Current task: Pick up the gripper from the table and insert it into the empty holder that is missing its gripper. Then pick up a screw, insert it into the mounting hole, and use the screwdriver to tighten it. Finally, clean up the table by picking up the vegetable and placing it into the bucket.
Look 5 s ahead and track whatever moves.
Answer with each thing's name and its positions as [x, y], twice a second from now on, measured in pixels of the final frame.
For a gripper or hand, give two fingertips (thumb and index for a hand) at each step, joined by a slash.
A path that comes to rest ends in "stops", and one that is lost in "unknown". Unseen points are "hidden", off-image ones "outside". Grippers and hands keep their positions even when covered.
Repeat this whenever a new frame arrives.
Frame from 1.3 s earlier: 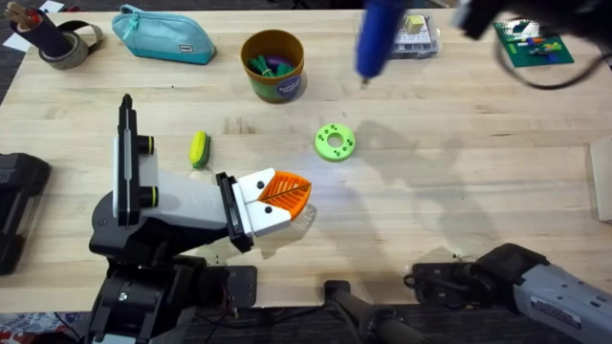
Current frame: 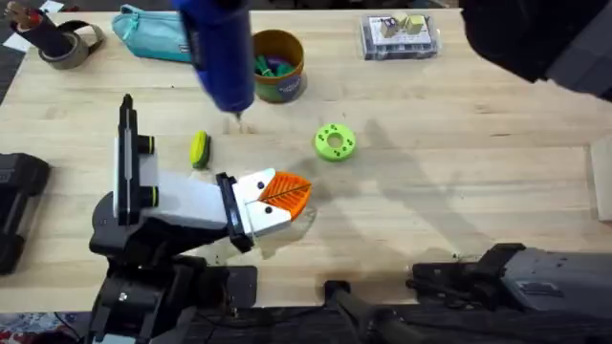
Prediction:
blue electric screwdriver: [214, 33] [215, 49] [217, 65] [218, 81] [227, 92] [223, 90] [222, 89] [224, 91] stops
robot's right gripper: outside outside [174, 57]/[173, 55] [187, 78]/[186, 76] [205, 104]/[204, 103] [195, 102]/[194, 100] [196, 100]/[195, 99] [200, 105]/[199, 104] stops

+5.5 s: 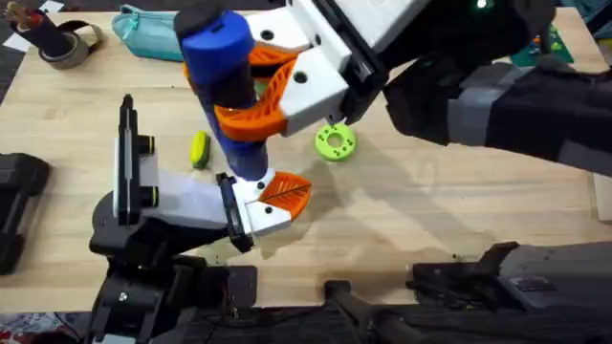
blue electric screwdriver: [229, 89] [225, 80] [221, 72] [215, 73] [210, 89] [211, 90] [216, 97] [218, 99] [221, 100] stops
robot's right gripper: [204, 106]/[203, 104] [194, 67]/[193, 66] [179, 51]/[178, 49] [176, 67]/[175, 65] [187, 109]/[186, 107] [187, 109]/[186, 108] [195, 113]/[195, 112] [199, 114]/[198, 112] [201, 117]/[200, 115] stops

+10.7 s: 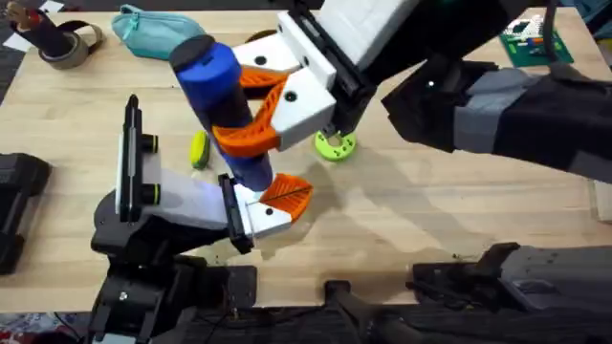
blue electric screwdriver: [223, 111] [219, 108] [219, 109] [216, 102] [204, 78] [197, 66] [190, 53] [199, 49] [250, 54] [315, 61] [331, 118]
human hand: outside outside outside outside outside outside outside [252, 223]/[207, 196] [301, 102]/[234, 76] [331, 122]/[266, 69] [331, 175]/[279, 125]
robot's right gripper: [206, 132]/[205, 130] [201, 125]/[200, 124] [200, 129]/[200, 127] [200, 130]/[199, 128] [164, 85]/[163, 83] [129, 39]/[128, 37] stops

